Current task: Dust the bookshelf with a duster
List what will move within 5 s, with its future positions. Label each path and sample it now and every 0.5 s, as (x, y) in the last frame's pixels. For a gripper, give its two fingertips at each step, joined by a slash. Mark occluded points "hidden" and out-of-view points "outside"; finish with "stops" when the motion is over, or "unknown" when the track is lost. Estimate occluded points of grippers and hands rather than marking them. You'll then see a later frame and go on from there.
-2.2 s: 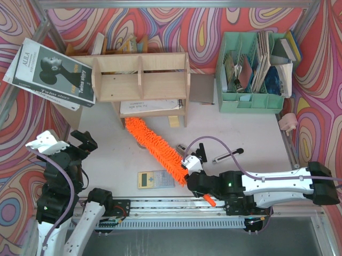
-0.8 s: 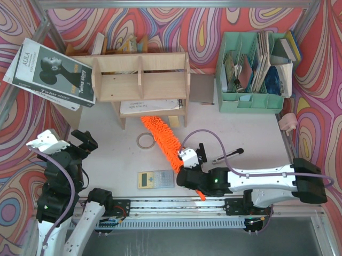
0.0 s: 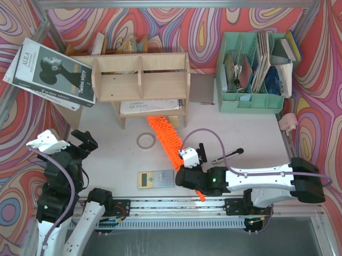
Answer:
orange fluffy duster: (172, 147) (159, 147) (169, 147) (163, 147) (174, 146) (186, 146) (185, 145) (185, 144) stops
robot's right gripper: (186, 178)/(191, 176) (175, 179)/(179, 176) (185, 178)/(189, 175) (180, 180)/(183, 177) (188, 177)/(192, 175) (196, 177)/(201, 176) (194, 178)/(199, 176) (194, 173)/(199, 172) (194, 175)/(199, 174) (194, 172)/(198, 171) (195, 176)/(200, 174)

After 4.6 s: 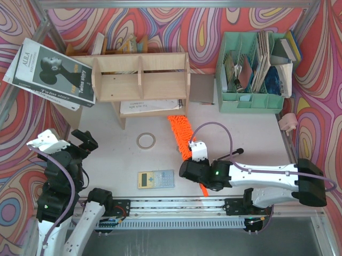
orange fluffy duster: (185, 139) (185, 142) (183, 139) (180, 141) (160, 142) (153, 143) (154, 145) (156, 146) (157, 148) (154, 145) (154, 144)
robot's right gripper: (193, 172)/(198, 171) (195, 176)/(199, 174) (193, 172)/(197, 171) (192, 174)/(196, 172) (178, 174)/(182, 171) (175, 176)/(178, 174) (174, 176)/(178, 173) (177, 182)/(180, 179) (179, 180)/(183, 177) (177, 178)/(181, 175) (174, 173)/(178, 170)

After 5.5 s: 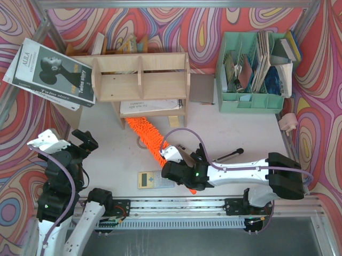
orange fluffy duster: (153, 142) (155, 143) (157, 144) (155, 146) (151, 150) (152, 141) (150, 139) (153, 154) (151, 148) (152, 146) (153, 154)
robot's right gripper: (175, 174)/(179, 171) (175, 173)/(179, 170) (177, 175)/(181, 172) (186, 181)/(190, 177) (187, 190)/(189, 185) (189, 178)/(192, 173) (188, 175)/(191, 170) (187, 181)/(190, 177) (185, 178)/(188, 174) (184, 177)/(187, 173) (187, 185)/(190, 181)

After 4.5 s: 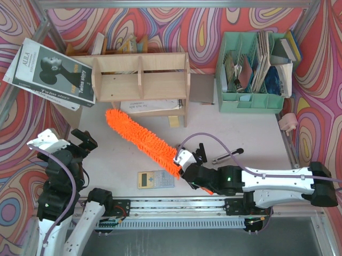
orange fluffy duster: (152, 146) (153, 155) (139, 141) (149, 135) (165, 121) (179, 100) (197, 86) (197, 96) (197, 107) (199, 110) (200, 108)
robot's right gripper: (185, 178)/(188, 173) (187, 184)/(190, 180) (174, 173)/(177, 168) (185, 169)/(188, 165) (197, 167)/(201, 163) (204, 147)/(209, 144) (206, 138)/(211, 137) (202, 139)/(207, 139) (199, 152)/(203, 151) (199, 144)/(204, 144) (200, 150)/(205, 150)

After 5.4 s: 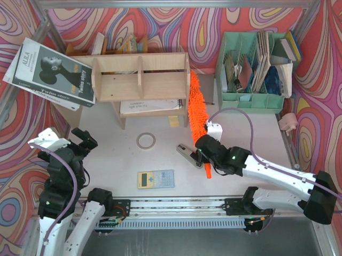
orange fluffy duster: (198, 117) (201, 98) (200, 114) (200, 106) (199, 122) (200, 108) (198, 130) (198, 134) (197, 135) (198, 125) (197, 130)
robot's right gripper: (199, 153)/(204, 152) (199, 139)/(204, 139) (199, 156)/(204, 156) (198, 143)/(203, 143) (200, 162)/(204, 161) (198, 148)/(203, 147) (201, 166)/(206, 166) (200, 162)/(204, 161) (200, 170)/(204, 170) (198, 158)/(203, 158) (198, 167)/(203, 167)

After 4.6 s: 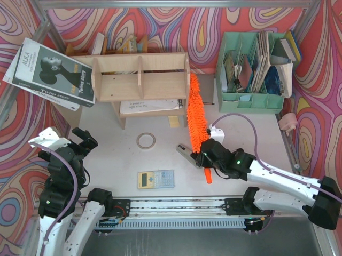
orange fluffy duster: (198, 122) (197, 132) (198, 127) (198, 133) (192, 115) (186, 97) (177, 83) (148, 105) (133, 117) (128, 120) (114, 118)
robot's right gripper: (197, 159)/(202, 159) (198, 166)/(203, 166) (197, 164)/(202, 164) (199, 166)/(204, 166) (200, 146)/(204, 146) (204, 132)/(209, 131) (187, 132)/(191, 130) (167, 155)/(171, 152) (165, 149)/(169, 145) (163, 160)/(166, 156) (154, 154)/(158, 150)

